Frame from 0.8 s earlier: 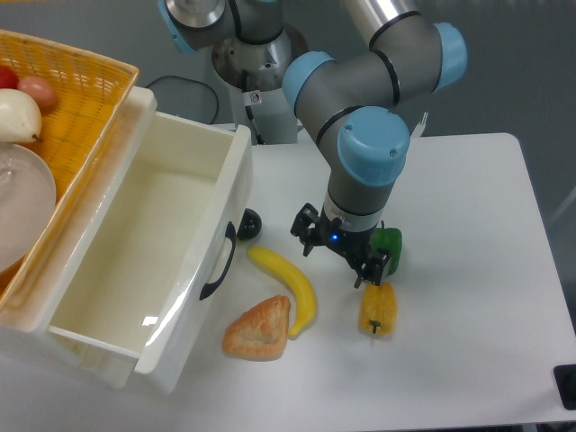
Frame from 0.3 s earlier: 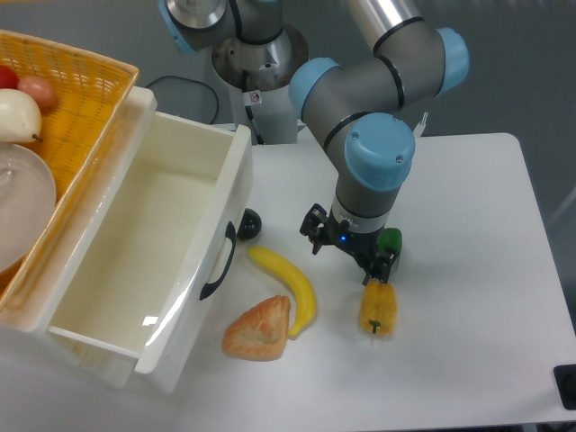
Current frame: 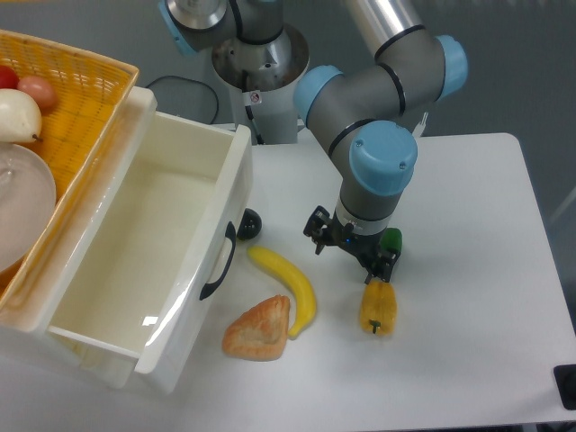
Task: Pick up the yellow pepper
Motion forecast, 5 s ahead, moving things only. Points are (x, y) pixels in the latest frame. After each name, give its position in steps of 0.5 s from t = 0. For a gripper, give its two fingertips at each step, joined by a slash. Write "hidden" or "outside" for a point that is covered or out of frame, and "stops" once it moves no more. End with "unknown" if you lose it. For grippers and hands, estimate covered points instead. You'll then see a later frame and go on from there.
yellow pepper: (378, 309) (378, 309) (378, 309) (378, 309) (378, 309) (378, 309) (378, 309) (376, 310) (375, 313) (348, 306) (329, 272)
gripper: (366, 277)/(321, 250) (374, 275)/(329, 251) (387, 284)/(341, 264) (408, 295)/(361, 279) (412, 303)/(365, 290) (407, 312)/(360, 299) (403, 312)/(356, 300) (395, 313)/(358, 303) (387, 315)/(373, 311) (359, 313)/(345, 306) (332, 266)/(322, 256)

